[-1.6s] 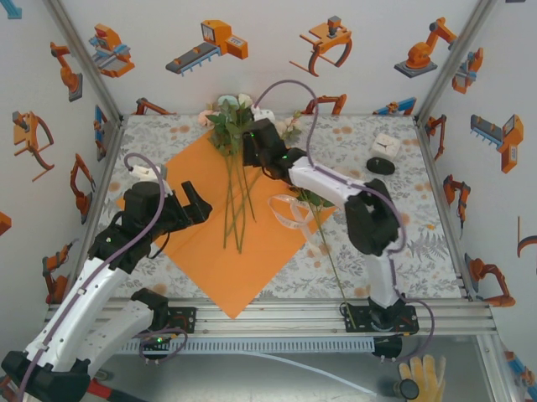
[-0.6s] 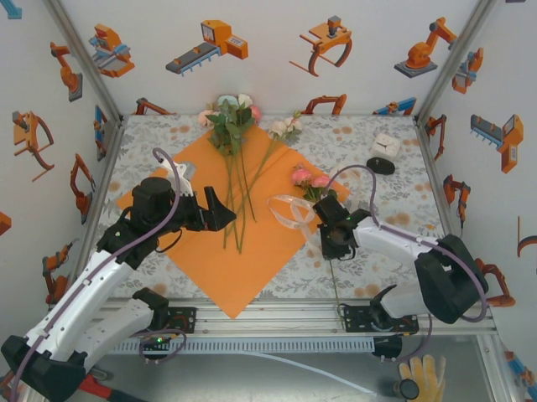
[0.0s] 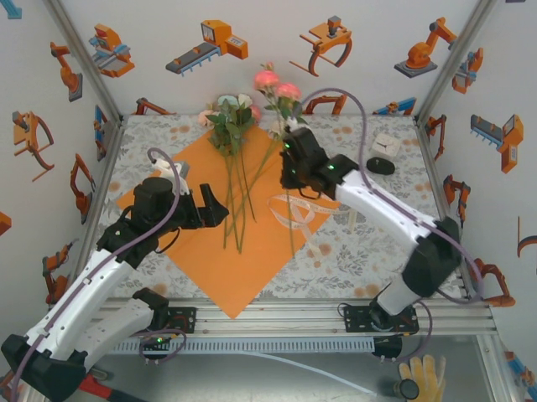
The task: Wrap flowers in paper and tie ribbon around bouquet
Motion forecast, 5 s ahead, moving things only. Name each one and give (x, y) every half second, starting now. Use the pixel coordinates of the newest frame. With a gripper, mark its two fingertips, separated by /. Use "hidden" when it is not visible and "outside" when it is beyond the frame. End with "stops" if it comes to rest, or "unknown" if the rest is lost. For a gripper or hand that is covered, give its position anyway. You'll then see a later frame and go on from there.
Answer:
pink flower stem: (284, 126) (266, 130) (248, 135) (237, 138) stops
cream ribbon: (317, 213) (317, 213) (318, 213) (318, 213) (320, 213) (339, 206) (382, 200) (403, 215) (403, 219) stops
robot's left gripper: (193, 197)/(220, 195) (184, 200)/(213, 196) (184, 200)/(213, 196) (185, 201)/(212, 196) (187, 201)/(214, 195) (186, 201)/(213, 195) (187, 201)/(215, 195) (187, 201)/(214, 194) (146, 201)/(172, 184) (126, 206)/(151, 185) (125, 208)/(150, 188)
robot's right gripper: (285, 167)/(285, 167) (239, 156)/(239, 156) (239, 165)/(250, 165) (264, 175)/(277, 173) (266, 198)/(273, 197) (362, 154)/(362, 154) (476, 110)/(476, 110) (411, 159)/(419, 163) (372, 149)/(392, 160) (240, 286)/(247, 265) (199, 291)/(211, 273)

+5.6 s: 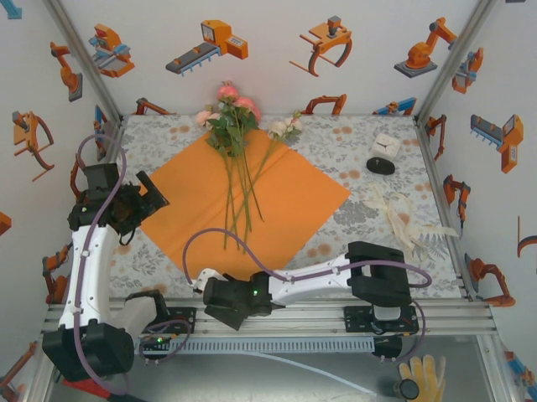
robot's left gripper: (129, 211)/(154, 191) (130, 212)/(155, 192) (130, 212)/(155, 192) (146, 224)/(168, 204) (160, 235)/(182, 217) (177, 235)/(197, 219) (192, 234)/(212, 221) (169, 228)/(192, 212) stops
robot's right gripper: (218, 311)/(227, 294) (220, 312)/(225, 302) (219, 304)/(219, 304) (218, 260)/(218, 260) (217, 215)/(217, 215) (221, 192)/(221, 192) (221, 193)/(221, 193) (223, 301)/(226, 286) (220, 315)/(222, 298) (217, 313)/(219, 301) (214, 305)/(216, 294)

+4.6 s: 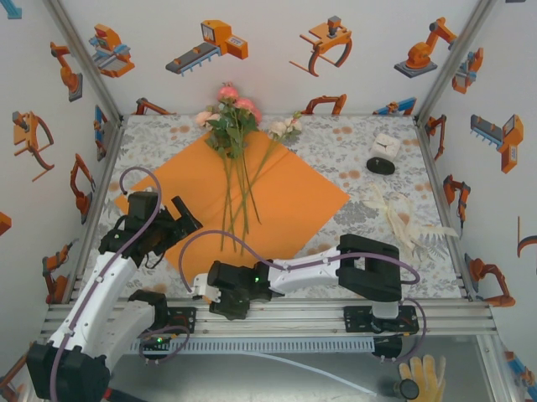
orange wrapping paper: (231, 211) (231, 210) (231, 209) (231, 200) (231, 195) stops
robot's left gripper: (166, 230)/(189, 213) (167, 230)/(191, 214) (166, 229)/(190, 213) (172, 228)/(194, 213) (183, 231)/(204, 217) (189, 236)/(208, 223) (186, 236)/(205, 223) (181, 236)/(201, 222) (174, 239)/(189, 223) (165, 244)/(177, 226) (161, 247)/(170, 231)
robot's right gripper: (217, 313)/(219, 301) (210, 298)/(212, 290) (210, 284)/(210, 284) (215, 221)/(215, 221) (218, 194)/(218, 194) (221, 196)/(221, 196) (226, 195)/(237, 185) (216, 231)/(229, 228) (244, 231)/(257, 232) (246, 233)/(260, 233) (237, 242)/(251, 240)

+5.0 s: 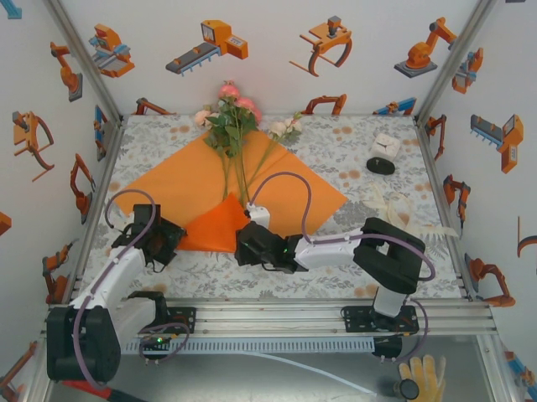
orange wrapping paper: (229, 196) (229, 196) (234, 196) (238, 197) (241, 197) stops
robot's left gripper: (161, 247)/(170, 231) (154, 254)/(163, 235) (151, 261)/(166, 238) (193, 226)/(215, 216) (220, 222)/(227, 220) (235, 209)/(238, 209) (249, 199)/(249, 199) (255, 195)/(255, 195) (251, 190)/(258, 192) (220, 181)/(232, 182) (223, 235)/(231, 235)
robot's right gripper: (237, 242)/(251, 240) (240, 239)/(253, 237) (259, 234)/(273, 234) (287, 232)/(301, 233) (290, 233)/(304, 234) (262, 233)/(274, 233) (253, 232)/(265, 232) (253, 230)/(266, 230) (254, 230)/(266, 231) (255, 229)/(267, 230) (262, 229)/(274, 230)

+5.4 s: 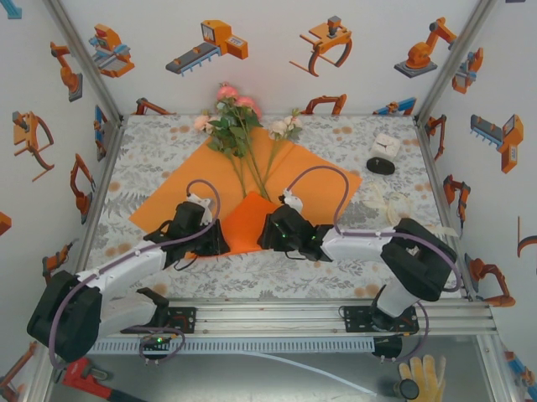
robot's left gripper: (218, 236)/(227, 235) (215, 237)/(223, 236) (200, 239)/(209, 236) (186, 242)/(194, 237) (176, 251)/(188, 243) (163, 235)/(179, 225) (143, 229)/(157, 216) (127, 233)/(144, 215) (118, 215)/(130, 198) (132, 206)/(140, 192) (119, 218)/(133, 202)
robot's right gripper: (263, 229)/(276, 230) (290, 229)/(303, 232) (306, 223)/(318, 228) (313, 223)/(325, 228) (312, 224)/(324, 229) (285, 209)/(298, 212) (223, 234)/(236, 231) (226, 221)/(239, 218) stops

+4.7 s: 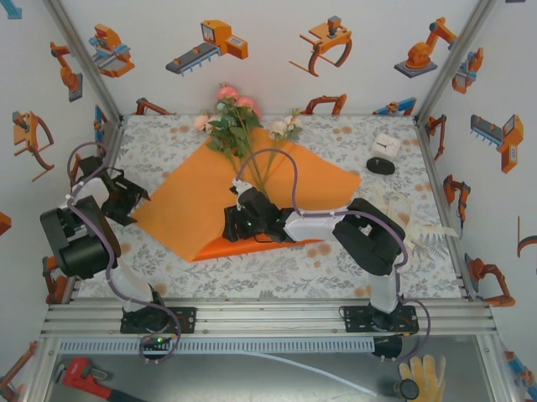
orange wrapping paper: (243, 195) (244, 195) (248, 194) (255, 191) (263, 190) (265, 190) (263, 191) (261, 192) (261, 191) (263, 188) (265, 188)
robot's left gripper: (125, 213)/(135, 196) (130, 212)/(144, 198) (145, 204)/(152, 196) (167, 189)/(169, 186) (180, 164)/(182, 162) (189, 157)/(191, 156) (180, 181)/(183, 179) (179, 181)/(182, 179) (178, 180)/(180, 178) (180, 163)/(183, 160) (180, 157)/(183, 155)
robot's right gripper: (223, 222)/(235, 219) (224, 224)/(236, 220) (224, 223)/(236, 220) (233, 215)/(246, 212) (238, 207)/(251, 205) (236, 226)/(249, 222) (247, 236)/(260, 234) (240, 223)/(253, 221) (238, 221)/(251, 218) (237, 224)/(250, 221) (245, 226)/(257, 221)

